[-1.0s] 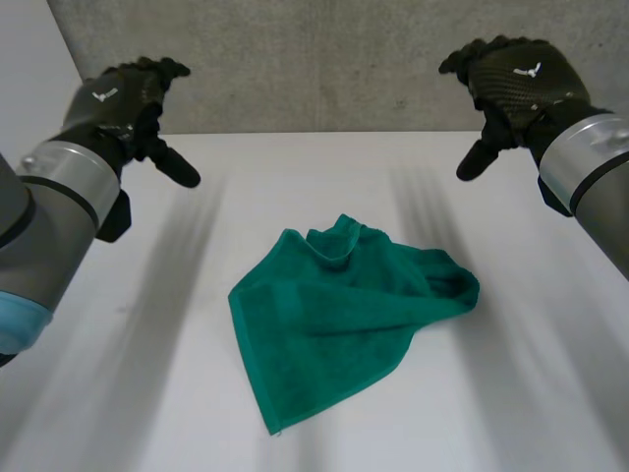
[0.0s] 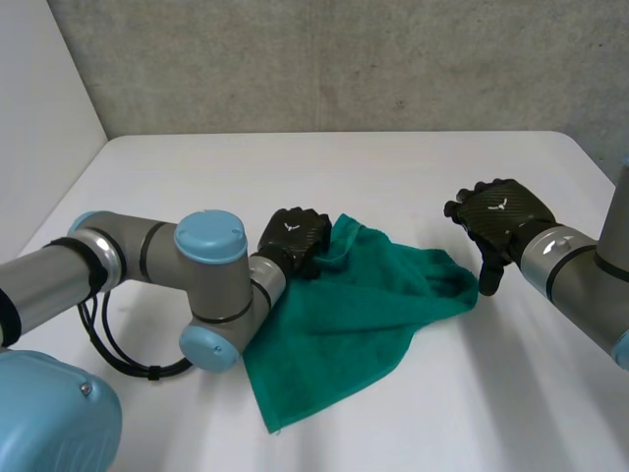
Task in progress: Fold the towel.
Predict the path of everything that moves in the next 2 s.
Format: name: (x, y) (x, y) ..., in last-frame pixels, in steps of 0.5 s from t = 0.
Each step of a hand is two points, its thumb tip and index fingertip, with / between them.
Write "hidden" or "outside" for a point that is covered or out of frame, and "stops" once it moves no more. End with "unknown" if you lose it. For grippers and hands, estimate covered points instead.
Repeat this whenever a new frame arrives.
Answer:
green towel: (339, 313) (325, 291) (339, 279) (360, 269) (377, 262)
left robot hand: (314, 273)/(325, 241) (280, 193)/(297, 147) (263, 200)/(281, 151) (249, 229)/(267, 179) (239, 252)/(257, 202)
right robot hand: (486, 292)/(447, 212) (425, 233)/(386, 157) (407, 245)/(371, 171) (401, 276)/(367, 203) (395, 300)/(365, 229)

